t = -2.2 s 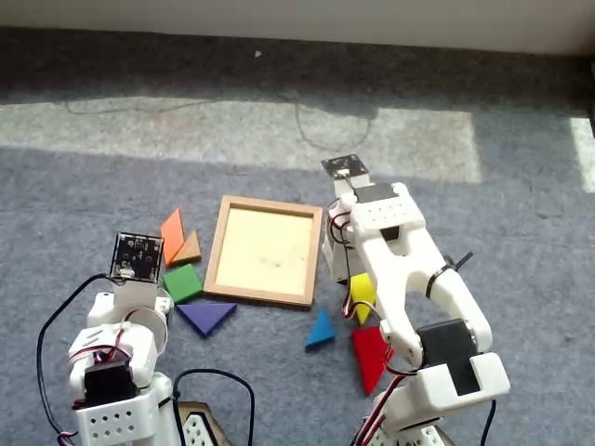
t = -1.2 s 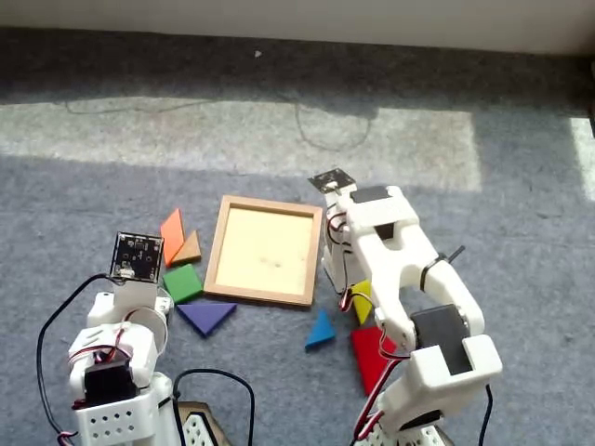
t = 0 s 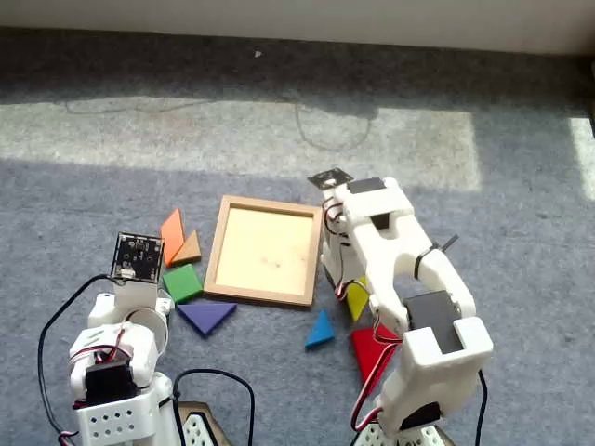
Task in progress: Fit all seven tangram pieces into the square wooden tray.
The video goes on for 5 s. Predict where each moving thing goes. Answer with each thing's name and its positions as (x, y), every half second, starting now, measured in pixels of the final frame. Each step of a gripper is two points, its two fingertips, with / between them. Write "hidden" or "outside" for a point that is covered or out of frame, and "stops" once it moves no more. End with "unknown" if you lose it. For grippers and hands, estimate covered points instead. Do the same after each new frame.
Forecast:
large yellow triangle: (357, 280) (344, 258) (338, 249) (335, 251) (312, 262) (282, 271) (280, 271) (272, 272) (263, 273) (256, 273) (255, 273)
right gripper: (348, 284)/(374, 268) (336, 264)/(362, 251) (345, 253)/(367, 245) (357, 250)/(373, 247) (324, 256)/(340, 252) (294, 254)/(309, 250) (287, 258)/(303, 253) (276, 262)/(292, 256) (265, 266)/(280, 260) (257, 269)/(272, 262) (257, 269)/(272, 262)

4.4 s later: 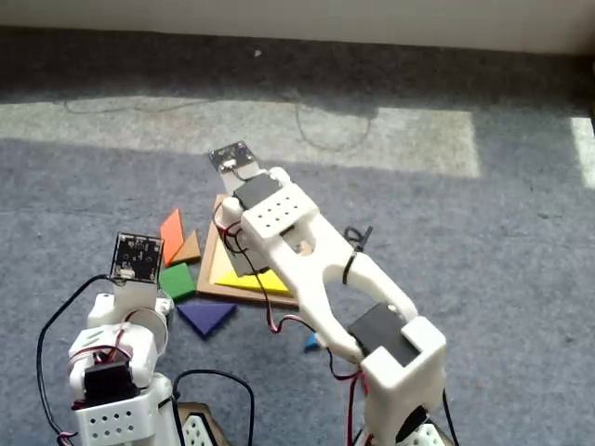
large red triangle: (376, 349) (376, 349) (376, 349) (376, 349) (376, 349) (376, 349) (374, 348) (372, 345) (366, 333) (356, 307) (351, 295)
right gripper: (257, 269)/(271, 262) (257, 269)/(272, 262) (258, 269)/(273, 262) (271, 277)/(288, 272) (302, 298)/(325, 295) (333, 320)/(362, 319) (351, 333)/(383, 334) (350, 335)/(382, 334) (346, 325)/(377, 323) (337, 297)/(367, 295) (334, 283)/(363, 282)

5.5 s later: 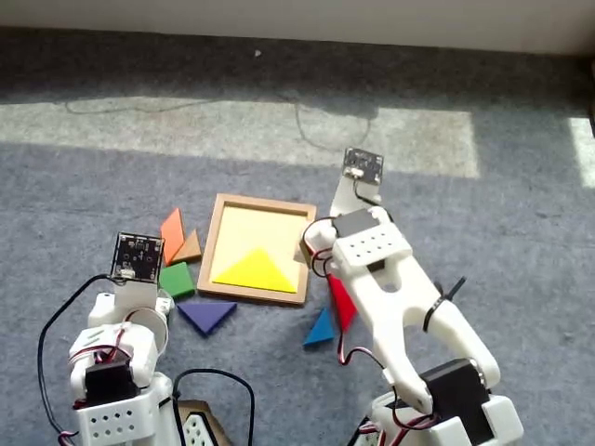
large red triangle: (351, 291) (352, 295) (354, 298) (356, 299) (355, 301) (351, 295) (351, 292) (351, 292) (349, 295) (347, 299) (341, 310)
right gripper: (330, 276)/(359, 283) (333, 281)/(362, 291) (333, 287)/(363, 298) (333, 290)/(364, 301) (333, 294)/(364, 303) (330, 289)/(361, 294) (325, 284)/(357, 286) (320, 279)/(351, 279) (323, 281)/(353, 281) (326, 283)/(355, 283) (320, 295)/(348, 293)

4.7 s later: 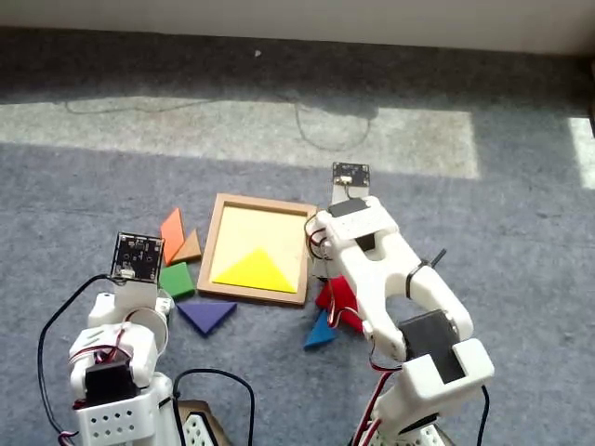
large yellow triangle: (256, 274) (256, 274) (256, 274) (256, 274) (256, 274) (256, 274) (256, 274) (256, 274) (251, 272) (246, 270) (244, 269)
large red triangle: (346, 300) (338, 317) (334, 322) (333, 321) (333, 321) (333, 323) (333, 326) (333, 328) (332, 295) (330, 263) (330, 256)
small blue triangle: (321, 333) (317, 343) (316, 347) (316, 350) (317, 353) (312, 361) (307, 369) (302, 376) stops
right gripper: (327, 283)/(355, 283) (315, 302)/(343, 300) (308, 316)/(335, 312) (308, 325)/(334, 318) (310, 332)/(335, 324) (310, 336)/(334, 328) (310, 340)/(334, 331) (310, 344)/(334, 334) (317, 321)/(343, 314) (325, 297)/(352, 293) (319, 271)/(347, 273)

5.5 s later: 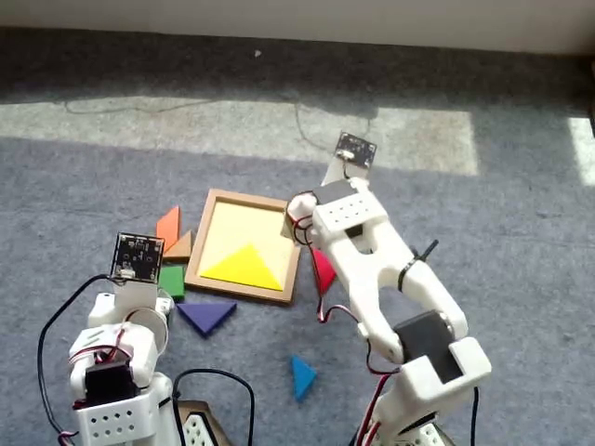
large red triangle: (330, 256) (332, 256) (335, 256) (337, 256) (340, 256) (344, 254) (296, 255) (282, 249) stops
right gripper: (311, 244)/(339, 254) (313, 243)/(341, 253) (315, 242)/(342, 253) (318, 243)/(344, 255) (322, 243)/(347, 256) (327, 239)/(353, 247) (277, 250)/(304, 251) (260, 246)/(287, 245) (252, 240)/(279, 237) (262, 250)/(287, 245) (279, 270)/(298, 263)

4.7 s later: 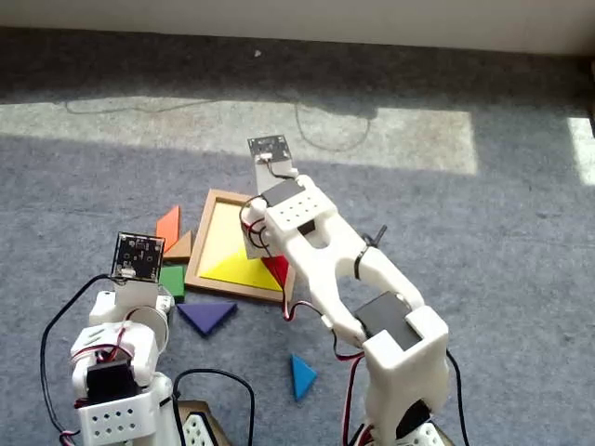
left gripper: (146, 346)/(157, 346) (146, 346)/(157, 346) (141, 345)/(153, 346) (141, 341)/(156, 344) (157, 321)/(187, 333) (174, 301)/(219, 321) (165, 269)/(218, 287) (140, 230)/(195, 238) (136, 257)/(184, 275) (139, 263)/(181, 280) (141, 269)/(178, 285)
right gripper: (269, 257)/(293, 253) (285, 278)/(302, 270) (345, 274)/(366, 271) (395, 277)/(418, 277) (408, 304)/(428, 306) (421, 331)/(437, 336) (425, 343)/(440, 349) stops

